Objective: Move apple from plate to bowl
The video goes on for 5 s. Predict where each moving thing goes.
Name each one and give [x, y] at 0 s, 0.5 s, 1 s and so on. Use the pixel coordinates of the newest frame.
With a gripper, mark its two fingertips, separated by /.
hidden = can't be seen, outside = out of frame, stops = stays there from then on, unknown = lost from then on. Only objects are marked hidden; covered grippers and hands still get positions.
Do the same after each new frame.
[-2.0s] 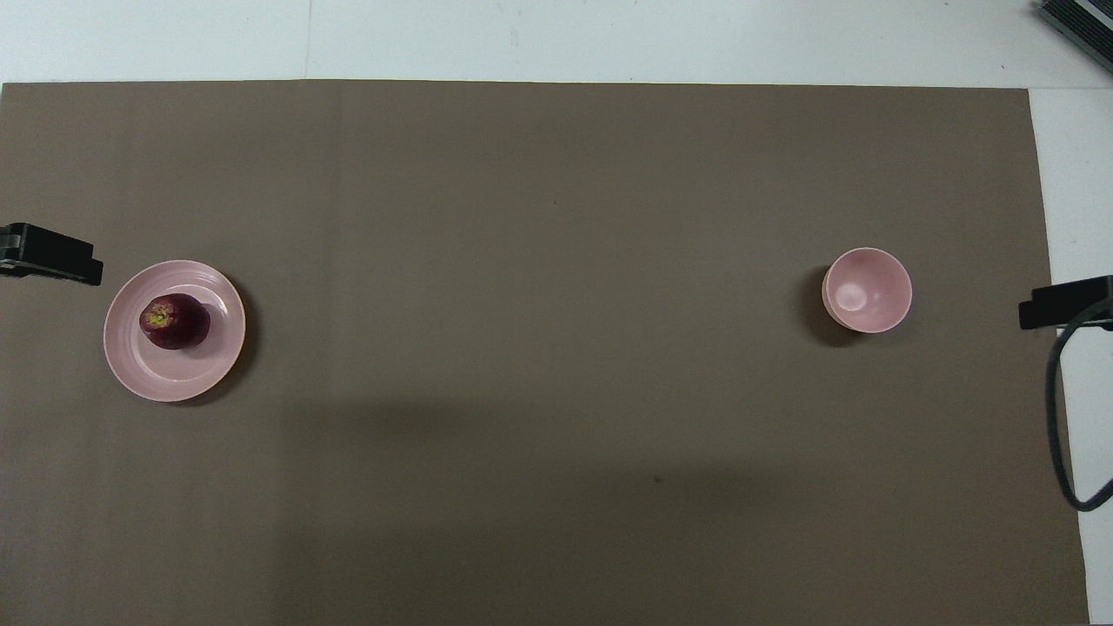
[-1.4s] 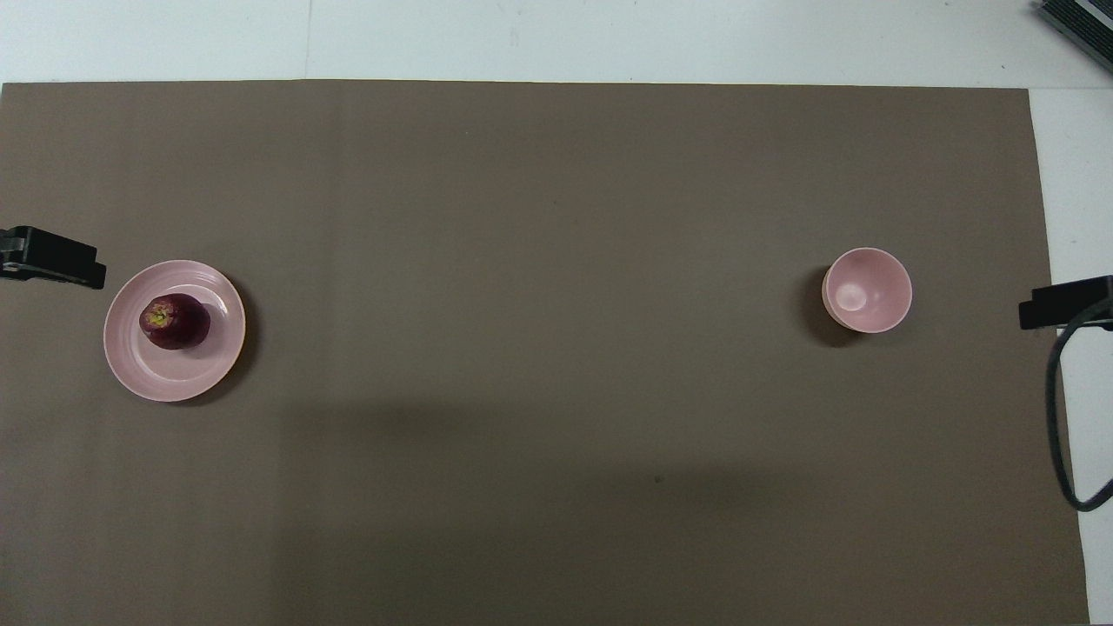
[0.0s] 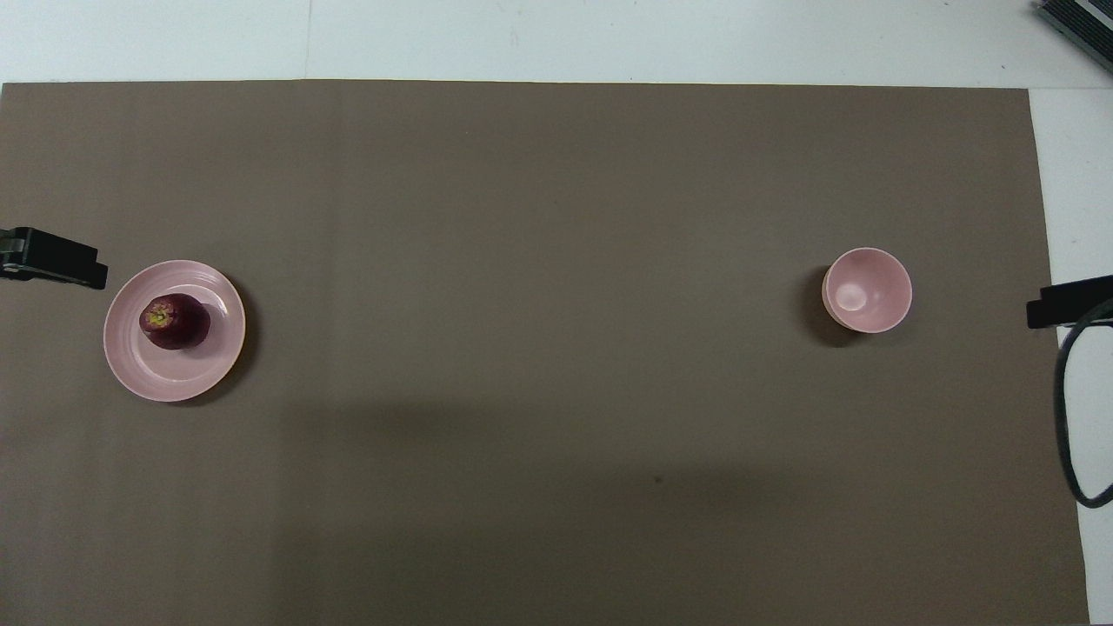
red apple: [174, 322] [174, 322] [174, 322] [174, 322] [174, 322] [174, 322] [174, 322] [169, 330] [190, 329] [287, 318] [369, 307]
robot's left gripper: [94, 276]/outside [75, 295]/outside [78, 300]/outside [132, 305]/[58, 298] [177, 302]/[111, 296] [197, 313]/[134, 310] [200, 322]/[147, 321] [195, 330]/[145, 331] [215, 316]/[168, 335] [311, 298]/[272, 334] [391, 279]/[359, 331]
robot's right gripper: outside/[1039, 315] outside/[1062, 316] [1084, 304]/[986, 301] [944, 319]/[861, 301] [832, 322]/[757, 294] [739, 338]/[670, 301] [671, 347]/[615, 296] [650, 340]/[606, 278] [631, 324]/[583, 268] [635, 301]/[580, 271] [615, 282]/[566, 265]

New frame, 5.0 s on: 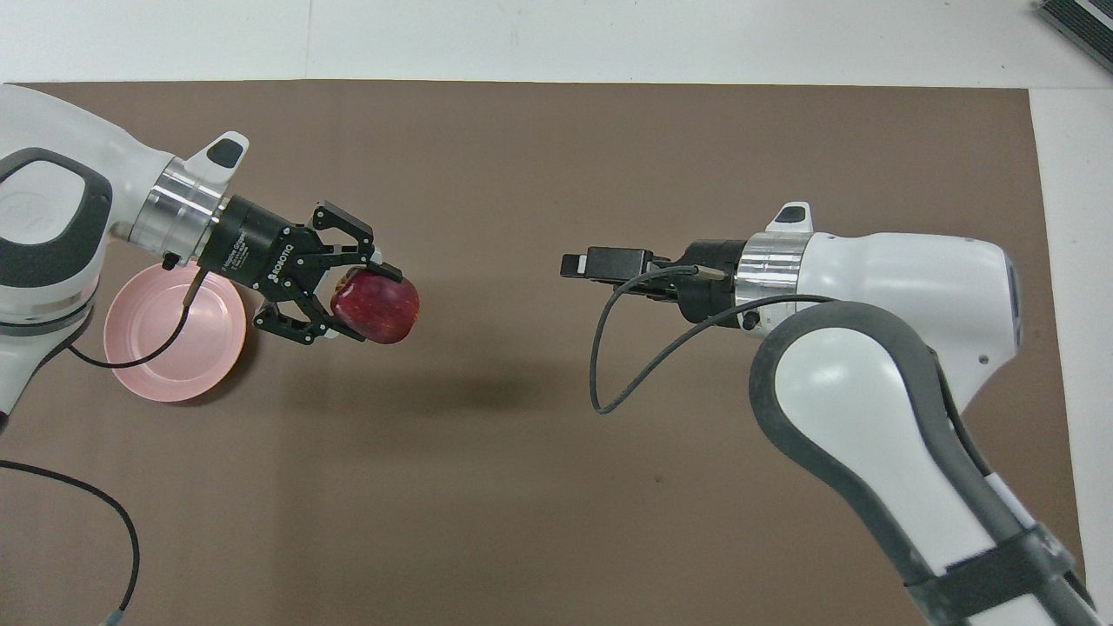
red apple: [376, 306] [460, 301] [523, 282] [552, 294] [571, 313] [589, 321] [586, 316] [584, 315] [583, 315] stops
robot's left gripper: [398, 279]/[365, 332] [480, 270]/[450, 333] [544, 242]/[523, 312] [574, 259]/[553, 329] [590, 279]/[568, 349] [607, 286]/[584, 356] [605, 279]/[583, 350] [603, 277]/[581, 349] [602, 278]/[580, 350] [601, 278]/[580, 350] [596, 264]/[570, 353]
robot's right gripper: [613, 281]/[565, 265] [595, 290]/[557, 278] [572, 304]/[536, 291] [581, 300]/[547, 285] [589, 295]/[556, 279] [592, 293]/[560, 277] [591, 294]/[559, 277] [583, 294]/[556, 277] [581, 295]/[555, 279] stops

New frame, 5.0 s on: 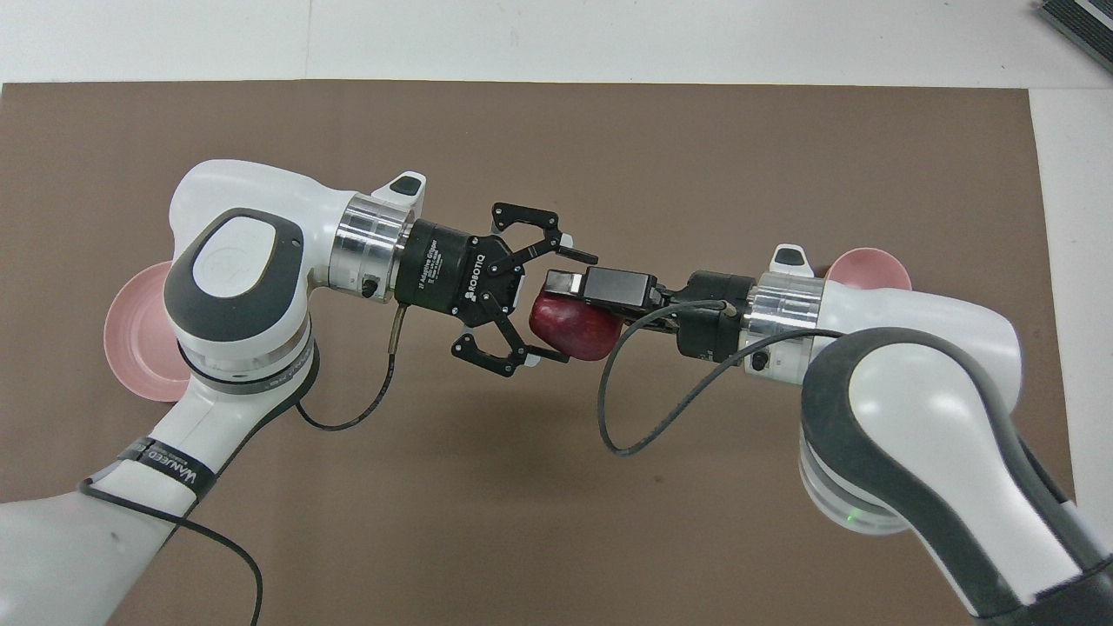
red apple: [576, 320] [585, 323] [725, 317] [829, 299] [885, 289] [886, 289] [874, 289] stops
robot's left gripper: [594, 263]/[569, 353] [517, 254]/[486, 335] [453, 256]/[418, 328] [363, 227]/[328, 298] [300, 242]/[244, 296] [196, 280]/[118, 306] [115, 300]/[19, 310] [101, 301]/[0, 310] [96, 301]/outside [108, 305]/[8, 313] [105, 305]/[3, 313]
robot's right gripper: [575, 298]/[548, 281] [579, 302]/[550, 288] [719, 297]/[688, 289] [833, 277]/[790, 280] [907, 259]/[859, 279] [915, 233]/[868, 262] [892, 246]/[848, 275] [886, 258]/[843, 286] [882, 261]/[841, 289] [885, 260]/[839, 290] [890, 254]/[837, 289]

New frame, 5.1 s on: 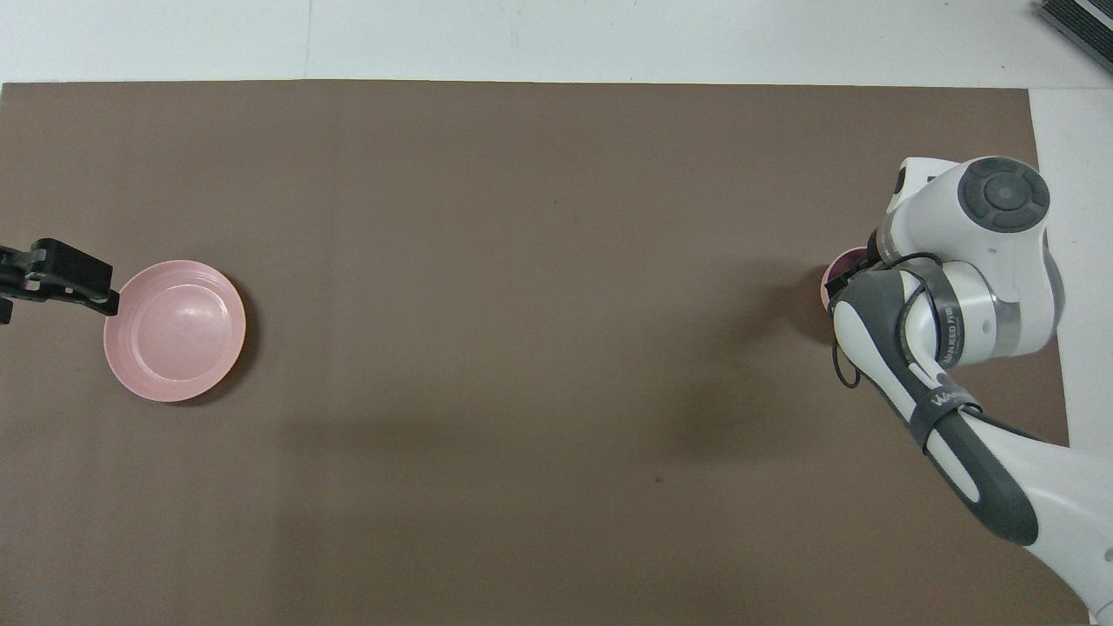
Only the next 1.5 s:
robot's left gripper: [107, 305]/[5, 313] [112, 291]/[14, 288] [115, 298]/[19, 296] [115, 299]/[19, 297]
robot's right gripper: [894, 249]/[840, 284] [922, 246]/[851, 259] [975, 276]/[891, 276] [1071, 299]/[968, 299]

